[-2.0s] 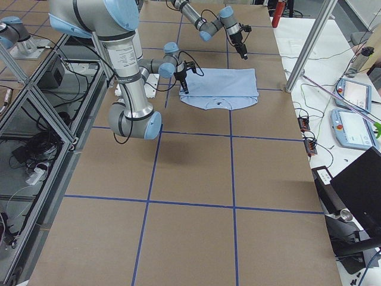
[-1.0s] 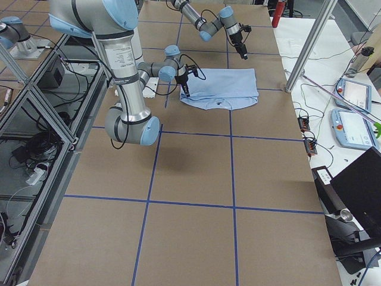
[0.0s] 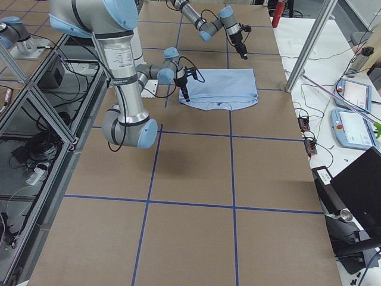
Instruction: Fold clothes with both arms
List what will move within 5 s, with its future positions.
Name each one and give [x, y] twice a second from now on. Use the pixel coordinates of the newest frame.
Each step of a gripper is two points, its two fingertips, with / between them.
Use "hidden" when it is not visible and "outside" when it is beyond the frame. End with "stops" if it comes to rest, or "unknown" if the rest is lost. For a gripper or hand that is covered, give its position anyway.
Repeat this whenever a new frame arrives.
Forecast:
robot's right gripper: [187, 96]/[189, 101] [196, 94]/[198, 98] [199, 95]/[200, 98] [200, 96]/[200, 96] [199, 99]/[199, 99] [199, 98]/[199, 100] [196, 91]/[195, 98] [192, 91]/[186, 99] [190, 95]/[183, 102] [187, 97]/[181, 104] [184, 101]/[182, 103]

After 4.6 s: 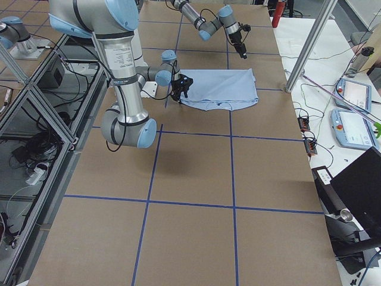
robot's left gripper: [243, 58]/[246, 59] [243, 58]/[246, 59] [242, 57]/[244, 58] [216, 57]/[220, 57] [198, 59]/[201, 59] [186, 64]/[190, 65] [180, 68]/[184, 70] [179, 69]/[183, 71] [179, 70]/[182, 72] [180, 71]/[180, 71] [178, 66]/[178, 66]
robot's right gripper: [186, 98]/[180, 104] [183, 101]/[182, 102] [183, 97]/[182, 98] [182, 96]/[181, 96] [181, 94]/[180, 95] [180, 93]/[179, 93] [179, 92]/[179, 93] [179, 92]/[179, 93] [179, 91]/[179, 92] [179, 90]/[179, 91] [177, 88]/[176, 88]

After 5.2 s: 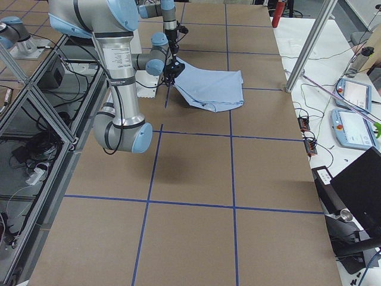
robot's left gripper: [175, 60]/[175, 60] [178, 49]/[178, 49] [200, 49]/[200, 49] [222, 58]/[223, 58] [244, 47]/[248, 49] [243, 44]/[248, 47] [241, 47]/[246, 48] [240, 48]/[245, 49] [238, 50]/[243, 51] stops
robot's right gripper: [174, 84]/[173, 84] [179, 73]/[179, 74] [202, 77]/[202, 77] [223, 88]/[221, 91] [254, 93]/[250, 104] [249, 89]/[245, 101] [234, 87]/[231, 94] [224, 88]/[219, 94] [221, 87]/[214, 94] [219, 90]/[212, 96] [219, 94]/[213, 99]

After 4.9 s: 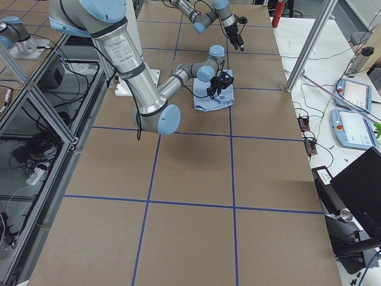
light blue shirt: [214, 90] [214, 90] [215, 91] [220, 95] [224, 98] stops
robot's left gripper: [238, 50]/[243, 51] [238, 50]/[243, 51] [238, 50]/[243, 51] [237, 50]/[243, 51] [237, 50]/[242, 51] [237, 50]/[242, 51] [237, 49]/[242, 51] [235, 49]/[241, 50] [235, 49]/[241, 50] [233, 49]/[239, 50] [230, 40]/[232, 43]
robot's right gripper: [219, 93]/[212, 99] [218, 97]/[216, 98] [225, 99]/[225, 99] [236, 98]/[235, 99] [245, 102]/[242, 105] [242, 91]/[235, 98] [222, 94]/[221, 95] [232, 98]/[232, 98] [252, 94]/[252, 94] [257, 91]/[257, 91] [257, 116]/[257, 116]

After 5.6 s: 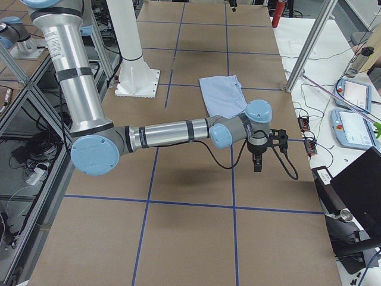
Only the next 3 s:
robot's left gripper: [236, 8]/[234, 13] outside/[233, 1] outside/[221, 1] outside/[212, 1] outside/[213, 1] outside outside
robot's right gripper: [256, 154]/[257, 169] [243, 171]/[246, 192] [233, 174]/[236, 194] [233, 167]/[234, 186] [232, 163]/[232, 181] [228, 159]/[228, 178] [226, 160]/[225, 179]

